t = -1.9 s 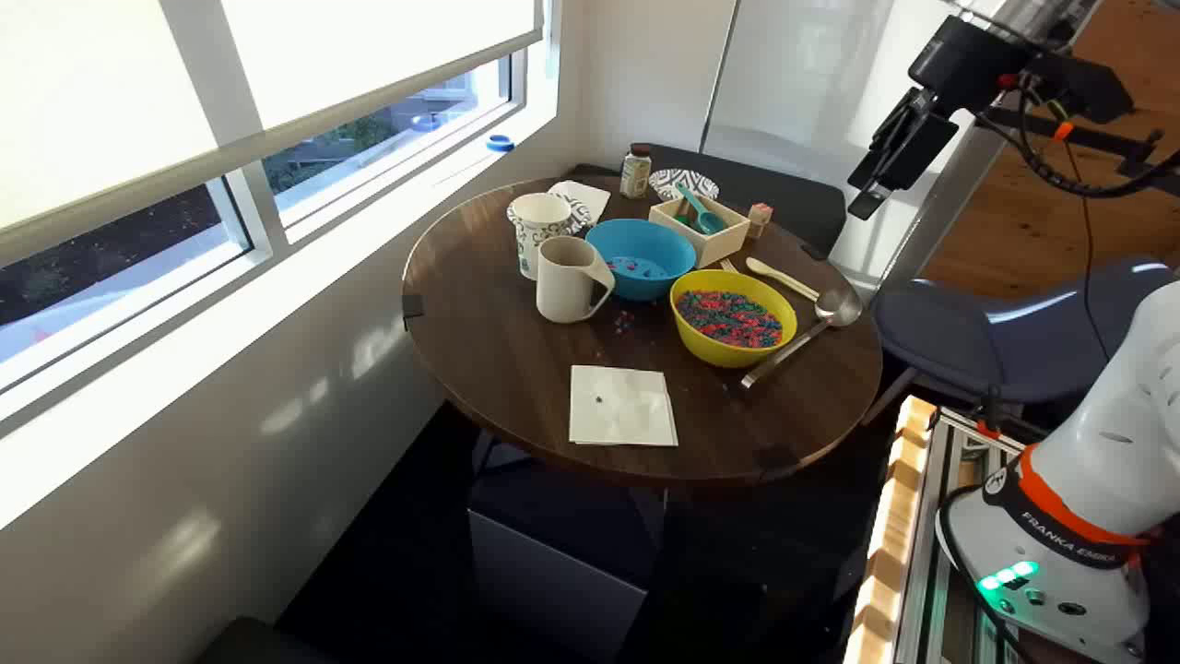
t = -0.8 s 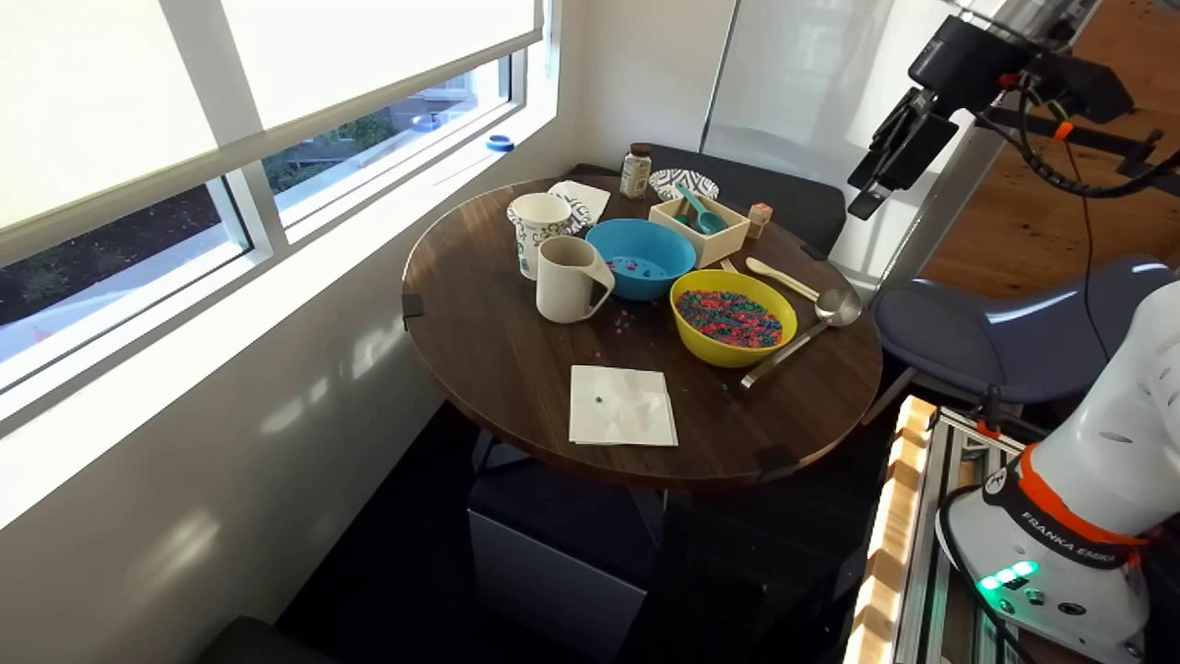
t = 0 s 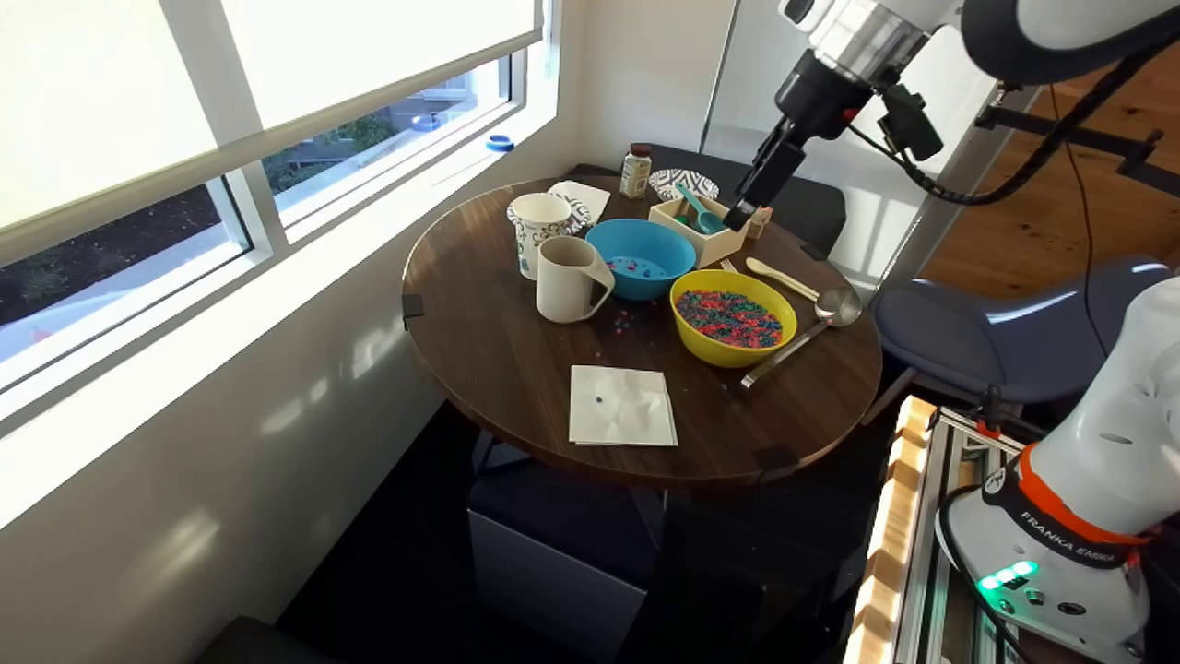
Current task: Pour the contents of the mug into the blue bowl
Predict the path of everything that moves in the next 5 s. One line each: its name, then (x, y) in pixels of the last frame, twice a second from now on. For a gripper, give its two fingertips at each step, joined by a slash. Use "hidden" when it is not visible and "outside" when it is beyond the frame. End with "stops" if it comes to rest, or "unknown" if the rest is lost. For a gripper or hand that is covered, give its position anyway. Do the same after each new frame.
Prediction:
white mug: (568, 278) (568, 278) (568, 278) (567, 279) (569, 277) (577, 267) (584, 258) (590, 248) (608, 220) (632, 192) (712, 180)
gripper: (741, 196)/(732, 226) (679, 232)/(662, 263) (637, 262)/(617, 294) (609, 279)/(591, 307) (596, 289)/(589, 298) (596, 286)/(589, 296) (593, 285)/(590, 289) (588, 272)/(587, 273) (584, 246)/(583, 248) (635, 214)/(634, 215) (726, 200)/(725, 201)

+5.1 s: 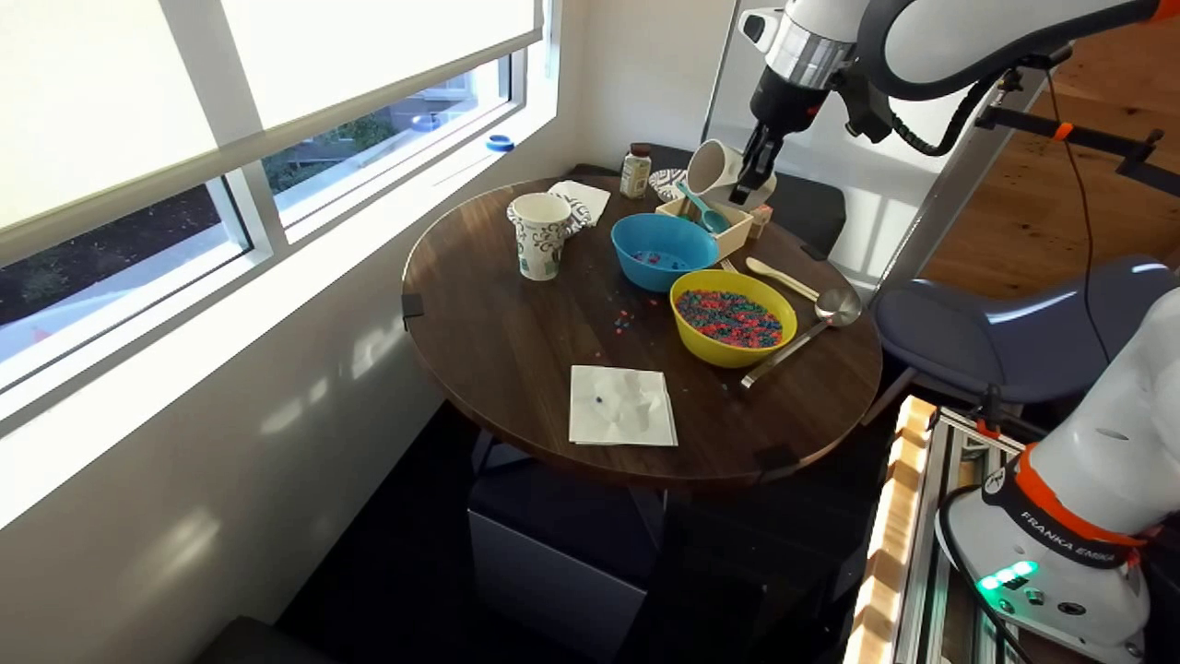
white mug: (730, 177) (734, 170) (722, 172) (708, 175) (695, 178) (693, 181) (715, 175) (693, 184) (618, 200) (542, 216) (516, 228)
gripper: (737, 198)/(737, 200) (747, 191)/(747, 194) (740, 202)/(741, 204) (739, 191)/(740, 194) (728, 191)/(729, 193) (720, 193)/(721, 195) (741, 188)/(742, 191) (708, 205)/(708, 207) (617, 222)/(617, 224) (542, 236)/(541, 237) (524, 227)/(523, 227)

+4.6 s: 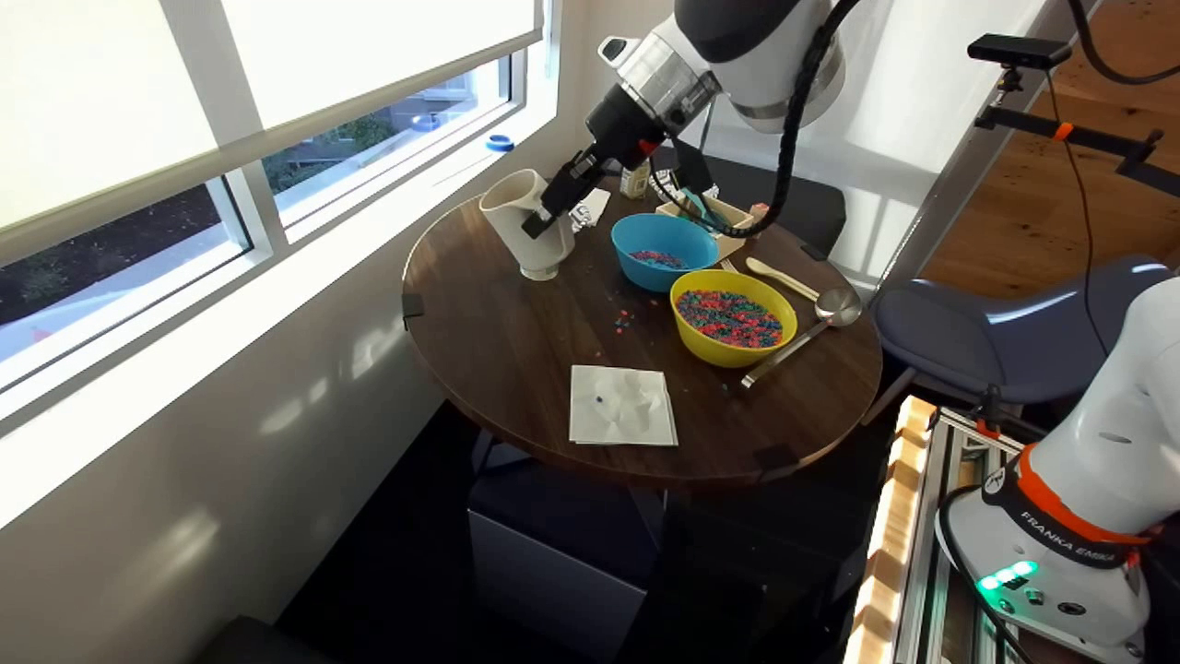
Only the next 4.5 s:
white mug: (527, 220) (514, 230) (500, 240) (502, 258) (506, 276) (499, 269) (490, 258) stops
gripper: (532, 234)/(531, 235) (524, 228)/(523, 228) (508, 254)/(508, 255) (509, 284)/(509, 285) (510, 292)/(510, 293) (511, 290)/(510, 295) (512, 291)/(510, 299) (511, 301)/(509, 310) (519, 286)/(518, 300) (557, 256)/(558, 272)

